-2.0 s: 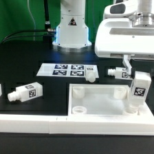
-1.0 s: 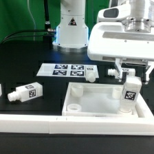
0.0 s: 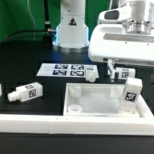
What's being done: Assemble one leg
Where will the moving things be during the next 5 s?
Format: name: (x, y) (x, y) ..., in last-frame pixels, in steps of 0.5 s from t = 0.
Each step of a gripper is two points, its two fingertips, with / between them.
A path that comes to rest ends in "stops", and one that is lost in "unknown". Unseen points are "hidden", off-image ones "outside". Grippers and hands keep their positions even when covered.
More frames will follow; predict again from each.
white table leg with markers: (131, 96) (131, 96) (131, 96) (131, 96) (130, 96) (129, 96) (130, 96) (131, 96) (134, 97) stops
white square tabletop: (99, 101) (99, 101) (99, 101) (99, 101) (99, 101) (100, 101) (102, 101) stops
gripper: (119, 81)/(149, 84) (117, 80)/(149, 83) (117, 78)/(149, 80) (117, 74)/(150, 76) (116, 85)/(149, 89) (124, 86)/(139, 88) (126, 85)/(136, 88) (129, 84)/(132, 87) (125, 83)/(140, 88) (117, 84)/(146, 91) (118, 90)/(144, 94)

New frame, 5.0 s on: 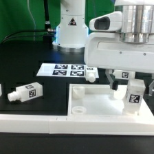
white table leg with markers: (134, 97) (133, 97) (132, 97) (132, 97) (132, 98) (131, 98) (130, 97) (131, 97) (132, 97) stops
gripper: (118, 90)/(144, 94) (124, 90)/(136, 93) (127, 89)/(133, 94) (127, 88)/(129, 95) (121, 89)/(144, 96) (114, 92)/(146, 95) (122, 93)/(135, 95) (129, 91)/(137, 96) (131, 92)/(132, 97) (122, 90)/(144, 100) (117, 92)/(147, 95)

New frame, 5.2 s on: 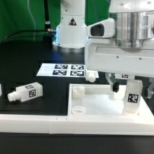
gripper: (118, 92)/(144, 96) (125, 93)/(136, 96) (129, 92)/(129, 98) (126, 92)/(137, 98) (117, 91)/(145, 98) (125, 94)/(141, 97) (126, 94)/(137, 98) (131, 94)/(132, 99) (122, 93)/(143, 101) (116, 94)/(147, 98) (124, 96)/(139, 98)

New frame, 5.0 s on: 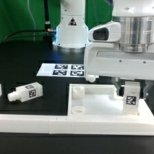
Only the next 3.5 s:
gripper: (124, 96)/(139, 98) (126, 95)/(136, 99) (134, 95)/(135, 101) (132, 93)/(145, 102) (126, 93)/(152, 101) (118, 96)/(148, 101) (125, 96)/(136, 100) (129, 95)/(130, 100)

